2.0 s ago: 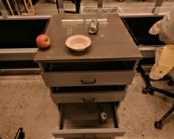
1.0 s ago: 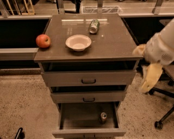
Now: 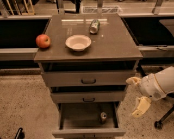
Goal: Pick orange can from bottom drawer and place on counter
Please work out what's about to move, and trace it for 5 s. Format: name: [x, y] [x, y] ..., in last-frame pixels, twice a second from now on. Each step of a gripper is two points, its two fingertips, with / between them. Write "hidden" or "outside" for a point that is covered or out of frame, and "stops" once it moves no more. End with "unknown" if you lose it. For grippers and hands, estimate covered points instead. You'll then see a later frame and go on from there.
robot gripper: [126, 81]/[132, 116] [117, 91]/[121, 124] [105, 109]/[110, 138] [108, 109]/[111, 138] [116, 112]/[115, 138] [116, 112]/[113, 138] [112, 113]/[107, 138] [110, 112]/[105, 138] [107, 110]/[103, 135] [106, 109]/[101, 133] [104, 109]/[99, 132]

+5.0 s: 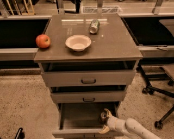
orange can: [103, 118] [103, 118] [103, 118] [103, 118] [103, 118] [106, 119] [112, 122] [114, 122] [114, 119] [113, 115] [105, 103]
robot gripper: [104, 109]/[99, 132] [103, 109]/[98, 126] [103, 110]/[99, 124] [104, 110]/[99, 122] [103, 112]/[100, 119] [105, 112]/[102, 120] [110, 116]/[107, 123] [111, 116]/[109, 124] [110, 113]/[109, 121] [109, 110]/[108, 119] [98, 97]/[100, 107]

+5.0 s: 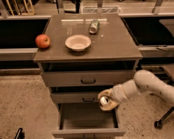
orange can: [105, 103] [109, 81] [115, 70] [123, 64] [116, 58] [110, 51] [110, 46] [106, 42] [104, 40] [105, 40] [105, 41]
robot gripper: [98, 97]/[100, 107] [101, 74]/[104, 85] [108, 61]/[110, 73] [115, 54]/[116, 66] [110, 49]/[110, 58] [103, 40]/[102, 47] [103, 36]/[103, 43] [100, 32]/[100, 39] [99, 28]/[98, 36] [100, 30]/[98, 37] [101, 31]/[98, 38]

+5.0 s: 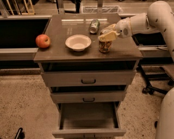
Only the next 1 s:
robot gripper: [101, 31]/[98, 38] [108, 24]/[103, 42] [118, 14]/[116, 41]

